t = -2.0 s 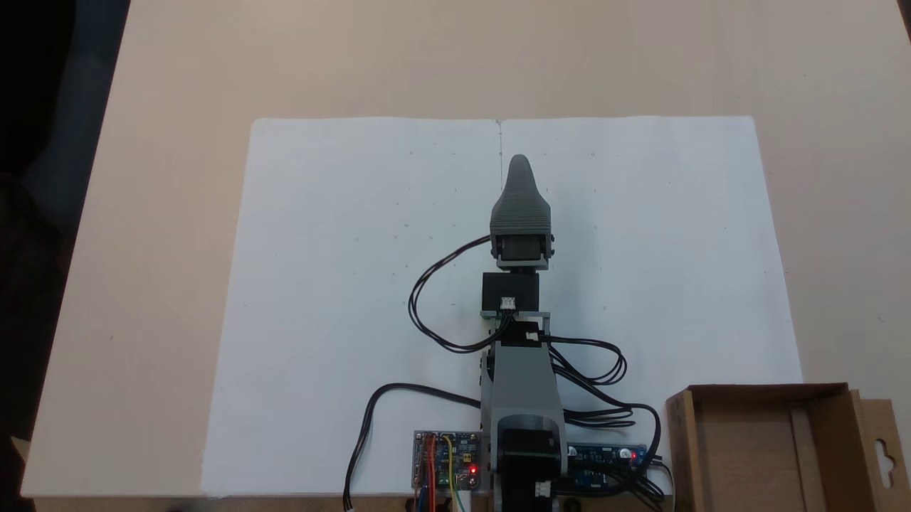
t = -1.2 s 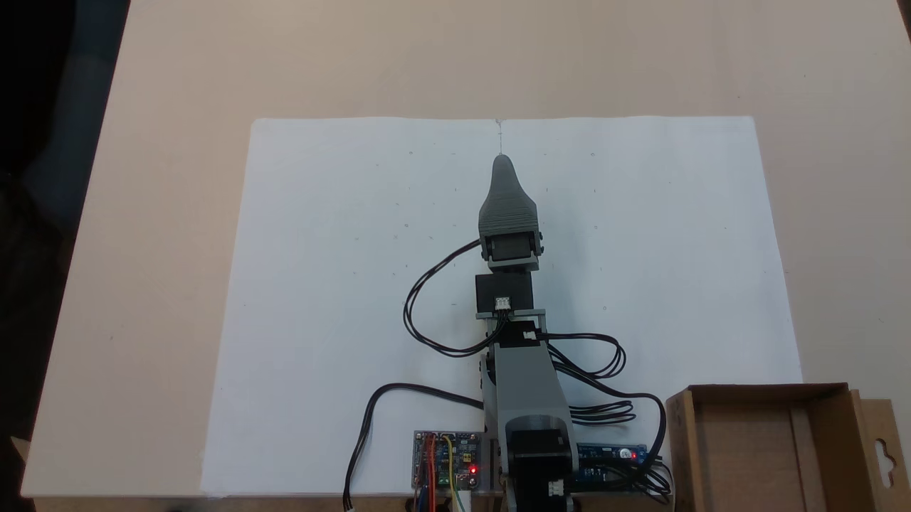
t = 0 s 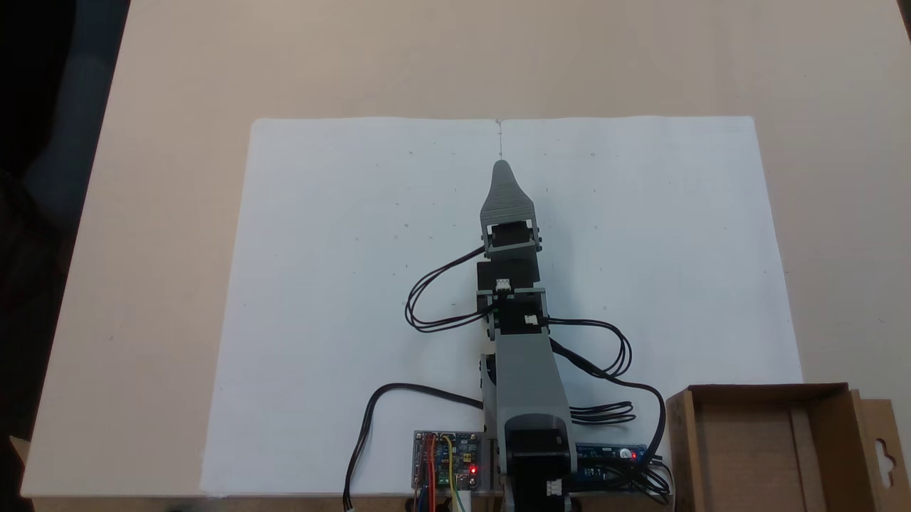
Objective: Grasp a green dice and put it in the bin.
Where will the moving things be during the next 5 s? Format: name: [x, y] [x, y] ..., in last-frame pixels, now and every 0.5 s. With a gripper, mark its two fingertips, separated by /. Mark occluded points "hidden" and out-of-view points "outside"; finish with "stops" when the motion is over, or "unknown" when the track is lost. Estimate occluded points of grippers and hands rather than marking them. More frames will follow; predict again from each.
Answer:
gray robot gripper: [501, 162]/[501, 168] [517, 141]/[515, 154] [518, 196]/[516, 217] [513, 246]/[512, 273] [511, 258]/[510, 291] [509, 269]/[508, 308] [508, 290]/[508, 329] [506, 281]/[508, 328] [500, 280]/[505, 330] stops

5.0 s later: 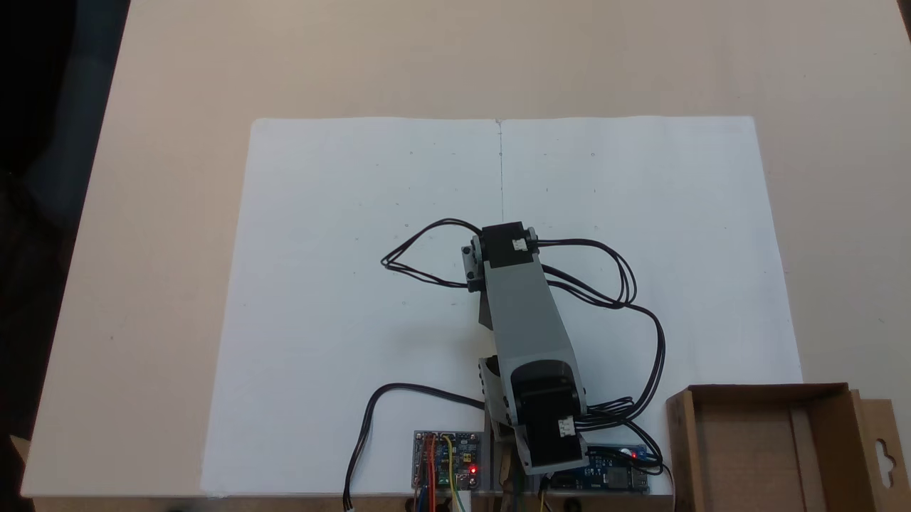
gray robot gripper: [497, 279]/[504, 327] [492, 279]/[503, 327] [492, 280]/[501, 324] [495, 284]/[501, 319] [497, 284]/[502, 318] [498, 283]/[504, 317] [504, 274]/[507, 309] [573, 217]/[562, 254] [755, 282]/[721, 296] [832, 366]/[788, 365] [836, 380]/[795, 379]

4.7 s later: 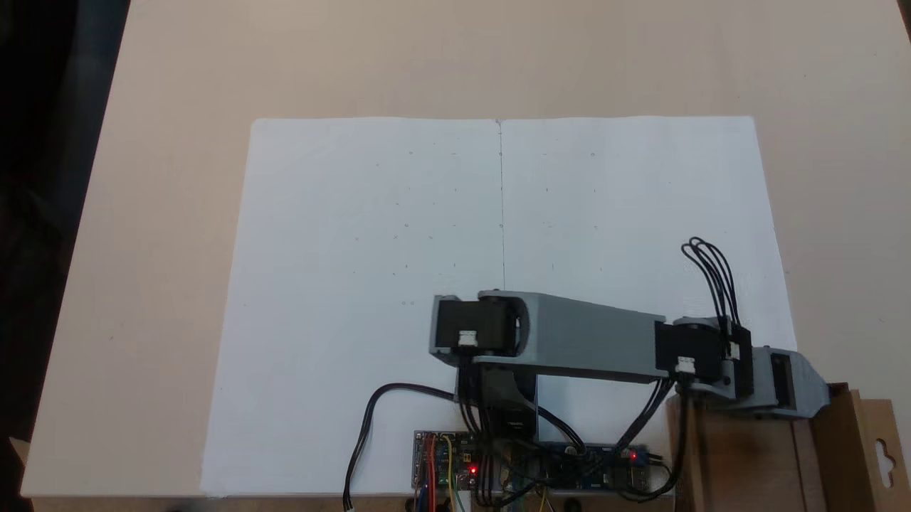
gray robot gripper: [827, 395]/[784, 393] [843, 370]/[802, 369] [859, 345]/[819, 346] [837, 293]/[802, 297] [665, 135]/[651, 146] [556, 56]/[554, 70] [542, 96]/[540, 107] [527, 135]/[526, 143] [520, 156]/[519, 162] stops

